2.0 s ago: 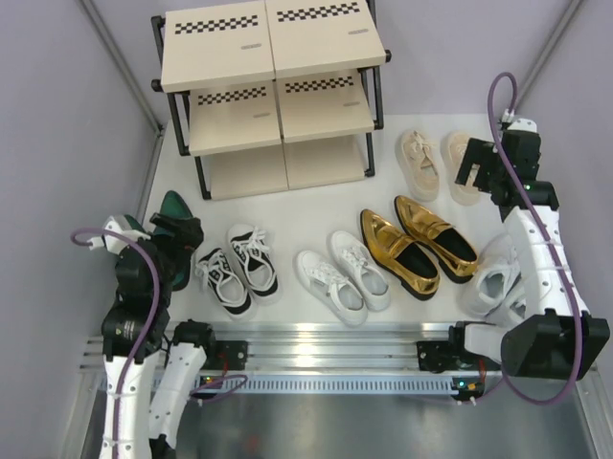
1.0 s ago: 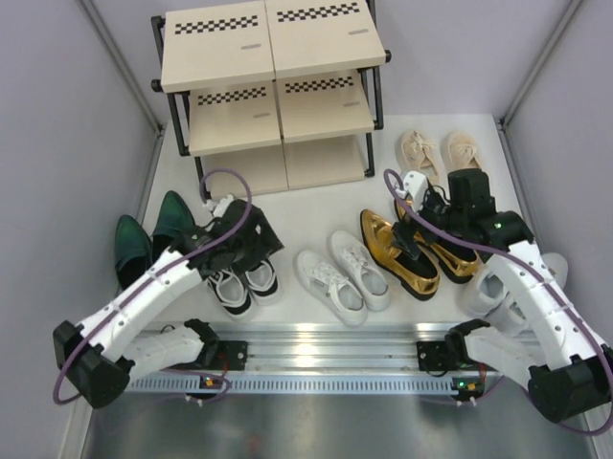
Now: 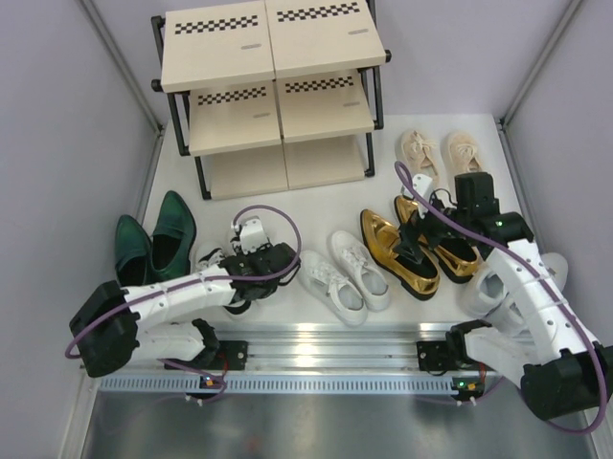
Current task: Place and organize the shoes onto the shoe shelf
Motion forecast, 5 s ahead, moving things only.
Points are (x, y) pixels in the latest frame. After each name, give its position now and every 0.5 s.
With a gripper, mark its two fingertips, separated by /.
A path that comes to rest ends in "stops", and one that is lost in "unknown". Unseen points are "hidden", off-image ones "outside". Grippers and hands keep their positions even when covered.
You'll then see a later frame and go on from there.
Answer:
black and white sneaker: (254, 263) (246, 232) (238, 201) (246, 177) (256, 168) (263, 162) stops
left gripper: (268, 276)/(278, 275) (258, 245)/(266, 244) (247, 213)/(255, 213) (254, 187)/(262, 187) (262, 174)/(269, 174) (265, 164)/(273, 164) (251, 144)/(265, 141) (240, 140)/(261, 138) (235, 165)/(262, 174) (228, 177)/(260, 189) (226, 175)/(258, 182)
right gripper: (396, 245)/(420, 264) (397, 244)/(421, 263) (398, 244)/(422, 262) (401, 243)/(425, 260) (406, 242)/(429, 259) (410, 242)/(432, 260) (411, 243)/(433, 261) (410, 243)/(433, 261) (407, 244)/(431, 262) (403, 242)/(428, 259) (398, 239)/(424, 255)

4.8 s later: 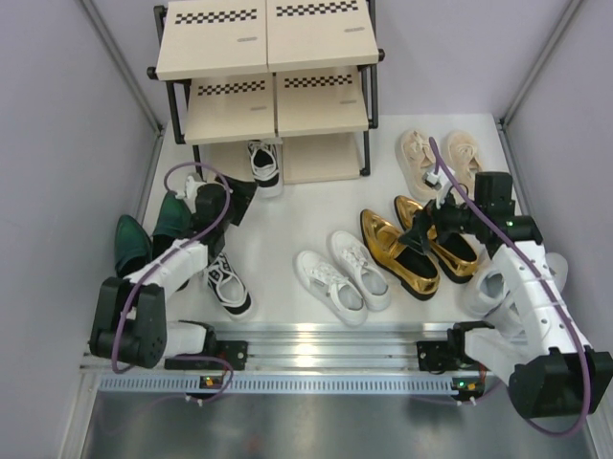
left gripper: (222, 176)/(257, 185) (235, 172)/(262, 178) (247, 167)/(267, 171) (244, 167)/(262, 170) (236, 160)/(253, 161) (237, 156)/(257, 164) (239, 156)/(258, 167) (246, 165)/(255, 171) (248, 168)/(253, 172) (248, 168)/(252, 172) (244, 165)/(249, 168)

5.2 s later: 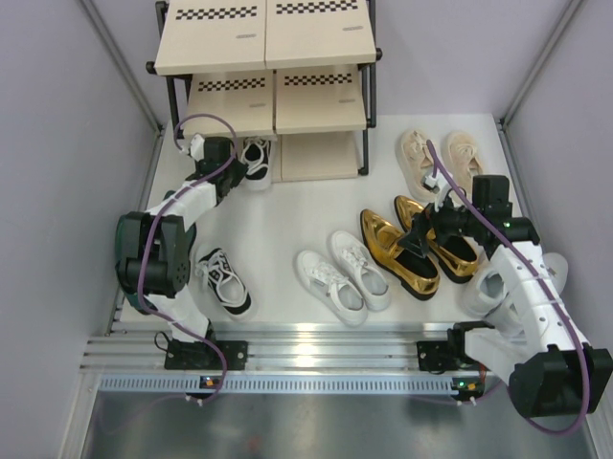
black and white sneaker: (224, 280) (224, 280) (224, 280) (224, 280) (224, 280) (224, 280) (226, 279) (288, 251) (334, 245) (335, 246) (329, 233)
left gripper: (243, 164)/(248, 167) (242, 163)/(247, 166) (242, 160)/(247, 164) (236, 144)/(250, 155) (223, 202)/(243, 205) (220, 276)/(238, 263) (230, 270)/(240, 266) (282, 248)/(286, 252) (331, 237)/(335, 242) (336, 235)/(340, 240) (315, 225)/(331, 234)
right gripper: (398, 242)/(424, 257) (398, 242)/(424, 257) (398, 242)/(424, 257) (398, 243)/(424, 259) (394, 255)/(421, 267) (379, 271)/(407, 275) (377, 272)/(405, 275) (358, 245)/(388, 249) (339, 212)/(367, 220) (330, 215)/(346, 222) (331, 204)/(336, 209)

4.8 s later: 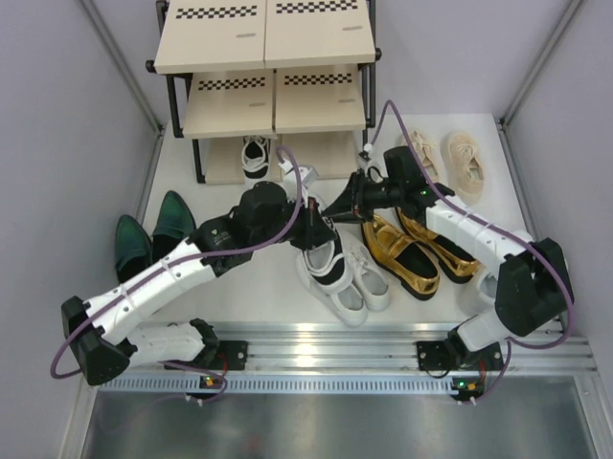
black and white sneaker: (325, 246) (337, 207) (343, 187) (343, 184) (325, 187) (303, 192) (255, 208) (228, 204) (222, 189) (220, 176) (223, 163)
left gripper: (330, 231)/(335, 237) (283, 210)/(322, 228) (270, 198)/(325, 216) (281, 191)/(339, 205) (287, 205)/(318, 213) (287, 220)/(294, 223) (244, 231)/(251, 234) (222, 217)/(228, 221) (213, 203)/(219, 206) (210, 189)/(216, 192) (213, 176)/(218, 179)
right gripper: (323, 213)/(329, 219) (348, 184)/(352, 190) (360, 167)/(363, 174) (360, 163)/(364, 170) (354, 168)/(361, 177) (352, 175)/(364, 186) (373, 195)/(399, 204) (378, 199)/(405, 210) (384, 201)/(412, 212) (389, 204)/(417, 214) (390, 205)/(418, 215)

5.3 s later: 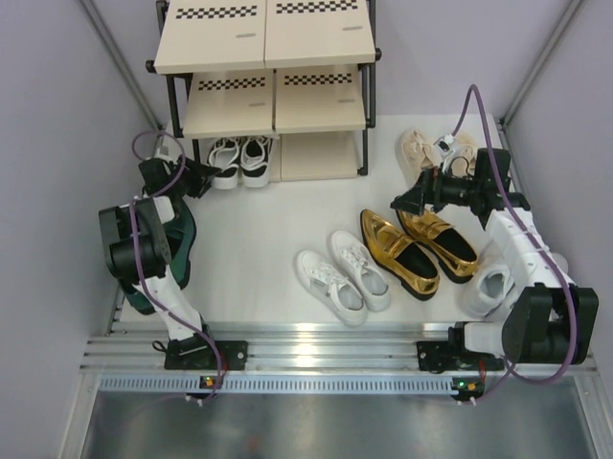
white low-top sneaker: (360, 270) (360, 270) (360, 270) (360, 270) (360, 270) (360, 270) (360, 270) (360, 270) (360, 265) (349, 233) (336, 229)
left gripper: (216, 167)/(221, 171) (216, 162)/(222, 165) (219, 165)/(225, 169) (221, 166)/(227, 170) (209, 159)/(225, 168) (187, 152)/(218, 167) (166, 174)/(212, 189) (200, 207)/(250, 223) (257, 199)/(298, 229) (276, 185)/(319, 213) (285, 193)/(313, 210)
right gripper: (391, 205)/(419, 214) (392, 205)/(420, 214) (392, 205)/(420, 214) (393, 205)/(421, 214) (393, 205)/(422, 215) (389, 215)/(419, 224) (368, 265)/(395, 267) (370, 277)/(391, 283) (371, 261)/(377, 264) (364, 231)/(371, 234) (366, 238)/(384, 244)

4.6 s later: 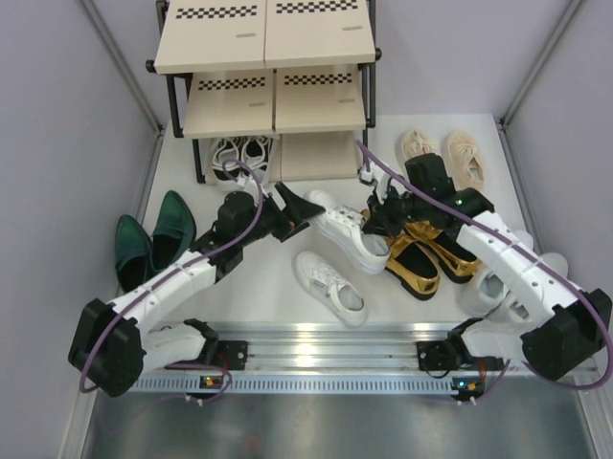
white low-top sneaker: (348, 230) (332, 229) (319, 230) (320, 235) (322, 241) (330, 233) (335, 216) (330, 181) (330, 157) (332, 147) (333, 144)
left gripper: (279, 183)/(325, 209) (287, 196)/(309, 211) (288, 205)/(296, 212) (291, 207)/(299, 214) (294, 209)/(303, 216) (270, 188)/(301, 207) (245, 180)/(291, 206) (216, 199)/(267, 219) (207, 210)/(258, 226) stops
right gripper: (363, 229)/(370, 232) (367, 242)/(390, 249) (375, 262)/(407, 267) (362, 251)/(390, 276) (349, 239)/(374, 285) (352, 252)/(368, 275) (350, 246)/(359, 253) (335, 207)/(343, 213) (331, 184)/(338, 190) (330, 175)/(337, 181) (328, 173)/(342, 176)

